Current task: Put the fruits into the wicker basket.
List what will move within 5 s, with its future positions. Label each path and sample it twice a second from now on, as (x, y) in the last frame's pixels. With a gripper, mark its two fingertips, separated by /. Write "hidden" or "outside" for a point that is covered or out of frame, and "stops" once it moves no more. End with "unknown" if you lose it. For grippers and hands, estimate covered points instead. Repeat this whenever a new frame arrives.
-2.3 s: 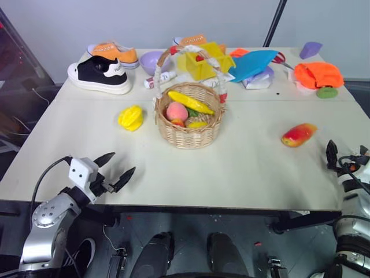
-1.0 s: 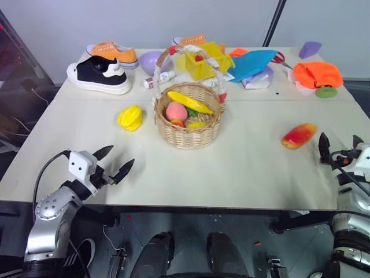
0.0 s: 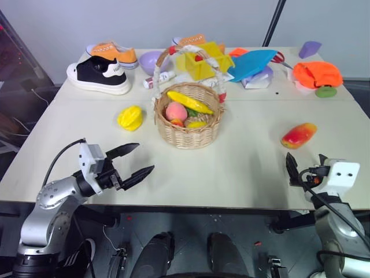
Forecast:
red and yellow mango: (299, 136) (299, 135) (299, 135) (301, 132) (271, 136) (208, 107) (190, 106) (188, 111) (193, 113) stops
left gripper: (139, 144)/(154, 166) (141, 144)/(156, 166) (143, 144)/(158, 166) (144, 145)/(160, 167) (138, 139)/(154, 160) (134, 132)/(151, 152) (133, 131)/(151, 150) (132, 131)/(151, 149) (98, 143)/(123, 153) (85, 133)/(112, 139) (103, 112)/(126, 118)
right gripper: (288, 152)/(320, 154) (287, 147)/(316, 149) (287, 140)/(313, 143) (289, 133)/(312, 137) (260, 145)/(279, 135) (201, 120)/(218, 104) (182, 114)/(200, 95) (178, 115)/(195, 94) (197, 129)/(214, 106) (203, 137)/(219, 112) (200, 144)/(214, 117)

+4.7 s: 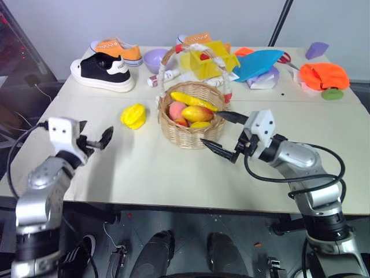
red and yellow mango: (196, 114) (196, 114) (196, 114) (196, 114) (196, 114) (196, 114) (196, 114) (196, 114) (197, 114) (223, 115) (267, 116)
yellow starfruit: (131, 118) (131, 118) (131, 118) (129, 113) (130, 112) (130, 112) (132, 107) (171, 98) (181, 96) (213, 96) (266, 96)
wicker basket: (190, 107) (190, 107) (190, 107) (190, 107) (190, 107) (190, 107) (190, 107) (190, 107) (190, 107) (218, 106) (263, 105)
yellow banana: (191, 102) (191, 102) (191, 102) (191, 102) (191, 102) (191, 102) (191, 102) (191, 102) (191, 102) (219, 102) (267, 101)
pink peach: (177, 112) (177, 112) (177, 112) (177, 112) (177, 112) (177, 112) (177, 112) (177, 112) (177, 112) (203, 110) (246, 106)
left gripper: (87, 121)/(113, 126) (113, 107)/(135, 112) (119, 112)/(144, 118) (117, 114)/(142, 121) (118, 111)/(142, 118) (120, 111)/(140, 117) (125, 103)/(145, 113) (163, 93)/(184, 102) (139, 112)/(158, 125) (134, 119)/(152, 135) (154, 116)/(169, 135)
right gripper: (201, 138)/(216, 112) (199, 147)/(213, 120) (198, 147)/(212, 120) (198, 147)/(213, 120) (199, 146)/(213, 120) (201, 145)/(216, 119) (209, 142)/(224, 118) (208, 140)/(224, 116) (216, 104)/(238, 88) (241, 98)/(261, 88) (295, 100)/(310, 95)

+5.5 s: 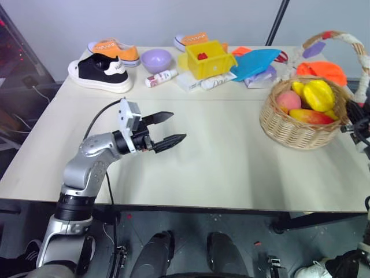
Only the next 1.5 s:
red and yellow mango: (311, 118) (328, 131) stops
yellow starfruit: (319, 96) (342, 115) stops
wicker basket: (309, 104) (328, 119) stops
yellow banana: (314, 101) (335, 117) stops
pink peach: (288, 102) (312, 114) stops
left gripper: (173, 114)/(186, 134) (186, 119)/(195, 141) (183, 120)/(193, 142) (150, 114)/(167, 129)
right gripper: (349, 101)/(358, 101) (369, 128)/(369, 127) (354, 120)/(369, 119) (273, 131)/(308, 125)

